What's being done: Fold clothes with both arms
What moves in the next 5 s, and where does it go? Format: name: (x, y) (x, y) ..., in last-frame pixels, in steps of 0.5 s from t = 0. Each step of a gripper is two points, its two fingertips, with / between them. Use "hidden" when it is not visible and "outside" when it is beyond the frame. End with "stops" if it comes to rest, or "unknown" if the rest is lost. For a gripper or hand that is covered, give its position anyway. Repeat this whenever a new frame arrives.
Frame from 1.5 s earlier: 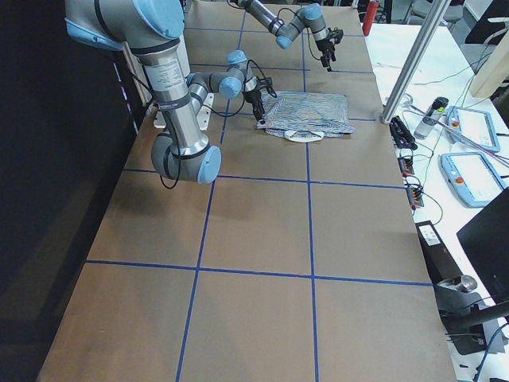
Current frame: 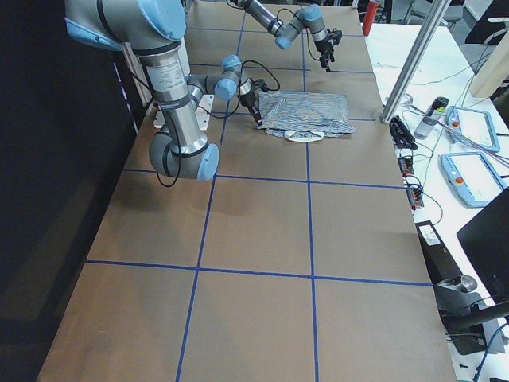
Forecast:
robot's left gripper: (332, 64)/(328, 74) (332, 64)/(328, 73) (331, 63)/(327, 73) (331, 63)/(327, 73) (331, 64)/(326, 73) (324, 69)/(320, 77) (289, 79)/(288, 83) (259, 92)/(263, 94) (256, 96)/(259, 98) (253, 97)/(256, 100) (251, 99)/(253, 101)
robot's right gripper: (258, 122)/(261, 126) (260, 124)/(260, 125) (262, 125)/(262, 125) (255, 136)/(255, 136) (248, 132)/(248, 135) (251, 115)/(252, 128) (257, 111)/(254, 128) (261, 111)/(257, 128) stops

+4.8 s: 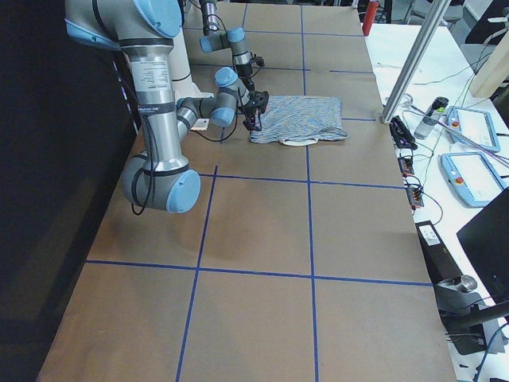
robot's right gripper: (262, 112)/(257, 129) (262, 112)/(257, 130) (262, 113)/(257, 130) (263, 118)/(255, 129) (262, 123)/(253, 133) (262, 124)/(254, 133) (263, 126)/(255, 135) (264, 128)/(255, 137) (263, 129)/(256, 136) stops

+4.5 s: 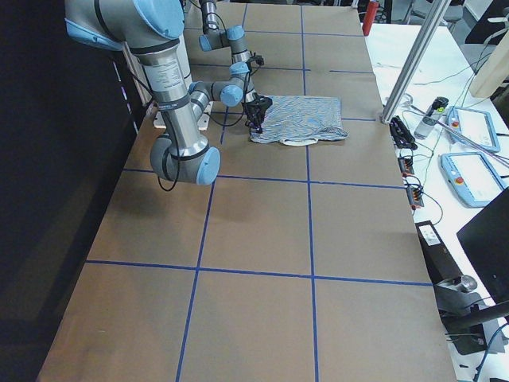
striped shirt: (297, 119) (297, 119) (297, 119) (297, 119) (297, 119) (297, 119) (296, 118) (294, 117) (292, 116) (276, 113) (273, 112)
robot's left gripper: (251, 99)/(251, 99) (251, 99)/(251, 99) (251, 99)/(251, 99) (251, 99)/(251, 100) (251, 99)/(251, 99) (251, 99)/(251, 99) (251, 99)/(251, 100) (251, 99)/(251, 99) (247, 86)/(247, 86) (236, 60)/(236, 61) (244, 65)/(244, 66)
robot's right gripper: (260, 133)/(260, 133) (262, 132)/(262, 132) (266, 126)/(258, 135) (266, 126)/(256, 137) (264, 128)/(255, 138) (264, 129)/(256, 137) (261, 133)/(261, 133) (262, 130)/(262, 131) (260, 118)/(260, 119) (246, 103)/(245, 103) (249, 102)/(248, 102)

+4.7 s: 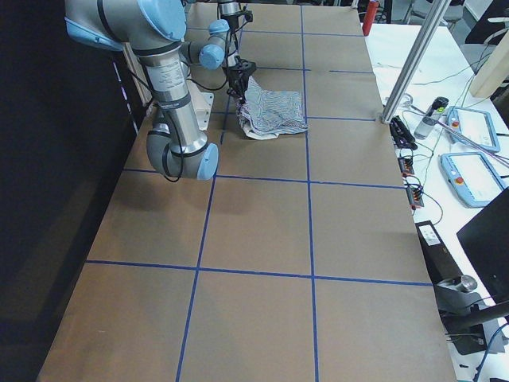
striped shirt: (270, 111) (274, 112) (278, 113) stops
robot's left gripper: (236, 61)/(236, 61) (250, 68)/(251, 68) (274, 70)/(274, 70) (292, 79)/(292, 79) (298, 84)/(298, 84) (297, 79)/(297, 84) (294, 71)/(293, 80) stops
robot's right gripper: (244, 103)/(244, 103) (255, 101)/(255, 101) (279, 106)/(279, 107) (290, 114)/(289, 114) (292, 117)/(292, 117) (295, 112)/(290, 117) (293, 103)/(285, 113) (284, 109)/(277, 119) (287, 117)/(282, 126) (309, 123)/(304, 131) (318, 117)/(315, 126)

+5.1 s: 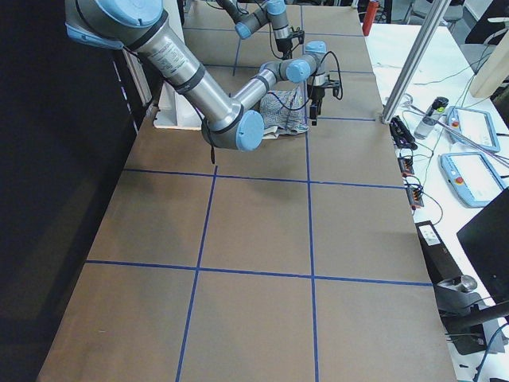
robot's left gripper: (291, 69)/(289, 76) (286, 44)/(281, 52) (290, 18)/(283, 26) (290, 10)/(286, 19) outside/(284, 2) outside stops
robot's right gripper: (317, 116)/(314, 126) (305, 142)/(307, 155) (285, 187)/(291, 206) (268, 216)/(270, 239) (252, 230)/(250, 255) (247, 234)/(245, 259) (243, 239)/(242, 266) (242, 241)/(241, 267) stops

